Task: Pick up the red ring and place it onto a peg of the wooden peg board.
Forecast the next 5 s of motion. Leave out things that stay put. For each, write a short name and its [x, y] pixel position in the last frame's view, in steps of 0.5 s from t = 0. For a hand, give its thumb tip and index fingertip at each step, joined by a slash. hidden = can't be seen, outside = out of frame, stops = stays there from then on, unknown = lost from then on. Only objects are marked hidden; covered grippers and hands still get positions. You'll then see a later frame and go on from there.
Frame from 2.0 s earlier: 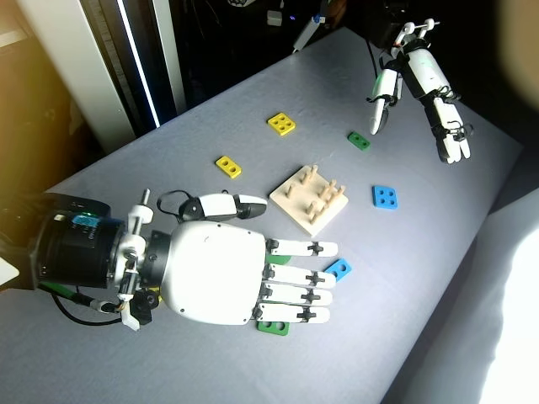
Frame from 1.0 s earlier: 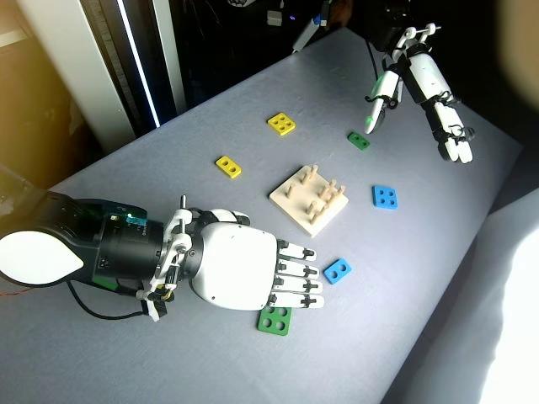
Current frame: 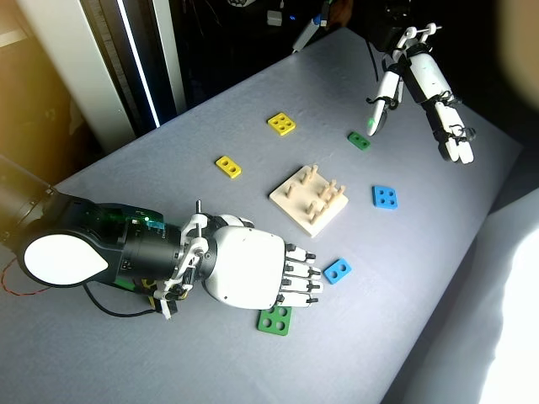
left robot hand: [257, 231]/[314, 258] [259, 238]/[298, 257] [262, 240]/[299, 255] [263, 242]/[298, 255] [264, 243]/[298, 255] [264, 244]/[297, 255] [265, 242]/[298, 253] [269, 229]/[303, 238] [273, 205]/[308, 208] [276, 184]/[311, 185] [281, 176]/[315, 175]

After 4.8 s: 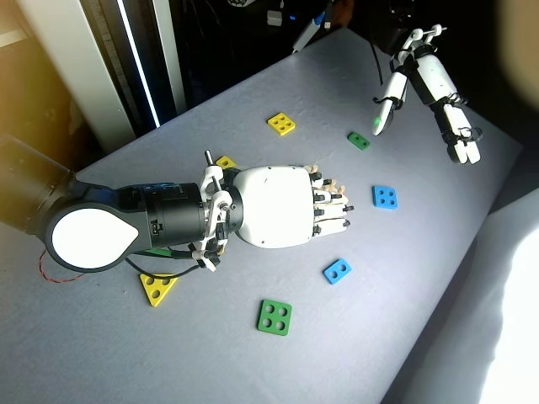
left robot hand: [279, 178]/[313, 178] [285, 172]/[318, 170] [284, 173]/[317, 170] [284, 173]/[316, 170] [286, 170]/[317, 166] [288, 167]/[319, 162] [288, 169]/[319, 165] [287, 172]/[319, 169] stops

